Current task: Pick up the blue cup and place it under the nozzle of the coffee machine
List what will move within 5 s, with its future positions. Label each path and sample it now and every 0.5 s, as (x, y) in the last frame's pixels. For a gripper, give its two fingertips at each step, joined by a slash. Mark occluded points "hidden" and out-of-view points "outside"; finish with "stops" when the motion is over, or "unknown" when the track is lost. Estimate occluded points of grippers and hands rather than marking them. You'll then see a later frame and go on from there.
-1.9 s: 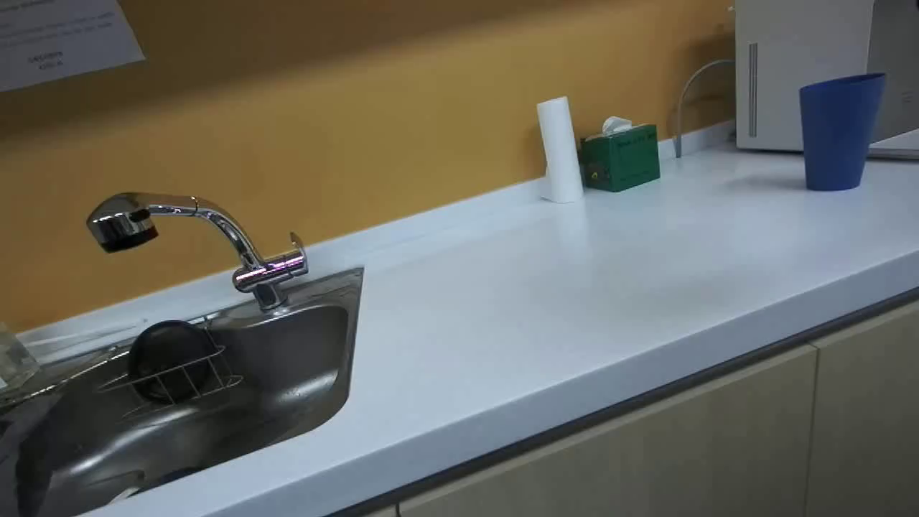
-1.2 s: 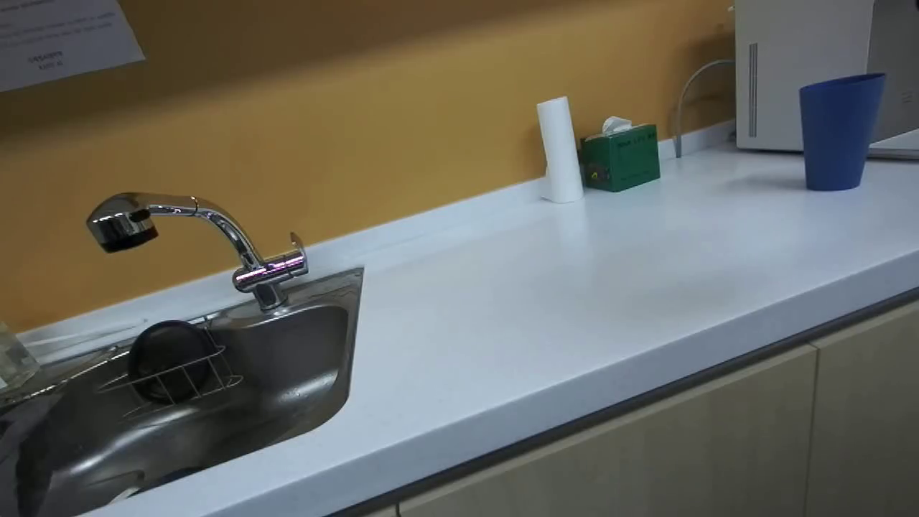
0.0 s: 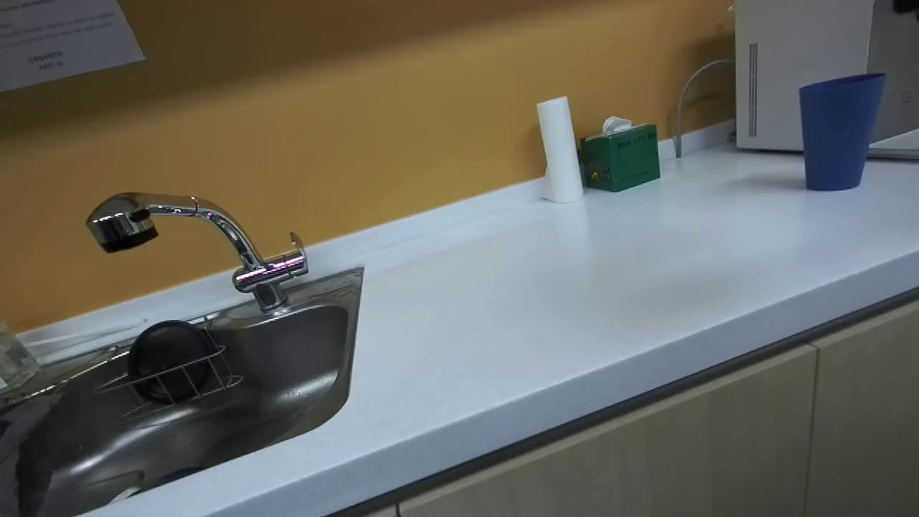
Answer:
black robot gripper: (903, 10)/(918, 0) (785, 91)/(877, 71) (798, 60)/(896, 34) (818, 61)/(916, 29) (829, 66)/(917, 37) (840, 70)/(918, 45) (848, 78)/(918, 55) (832, 100)/(917, 81) (817, 108)/(910, 90) (810, 97)/(902, 80) (818, 96)/(909, 78)

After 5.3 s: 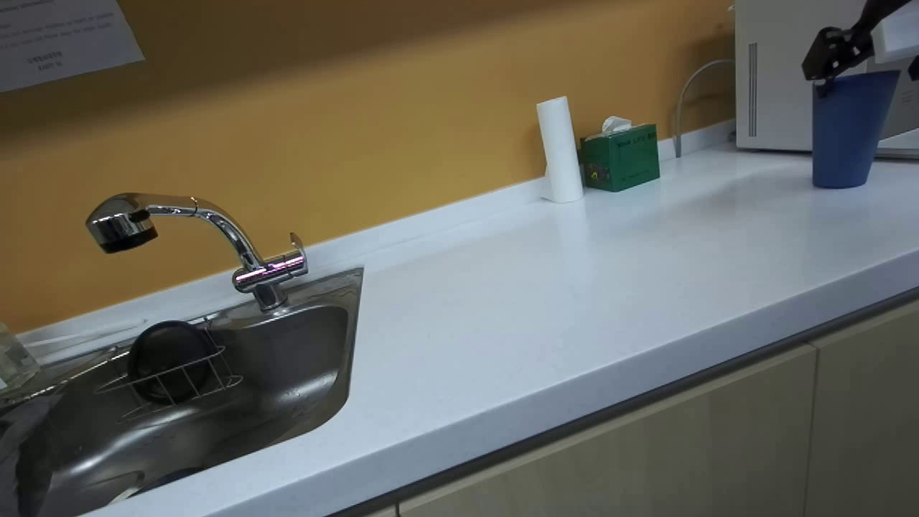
blue cup: (850, 128) (849, 129) (840, 129) (853, 111) (872, 89) (915, 78) hidden hidden hidden hidden (918, 92)
black robot gripper: (823, 95)/(915, 76) (823, 114)/(911, 95) (801, 115)/(880, 99) (821, 93)/(893, 81) (844, 70)/(912, 60) (897, 53)/(918, 44) (918, 49)/(918, 42) (918, 52)/(918, 45) (918, 56)/(918, 48) (913, 67)/(918, 60) (906, 63)/(918, 57)

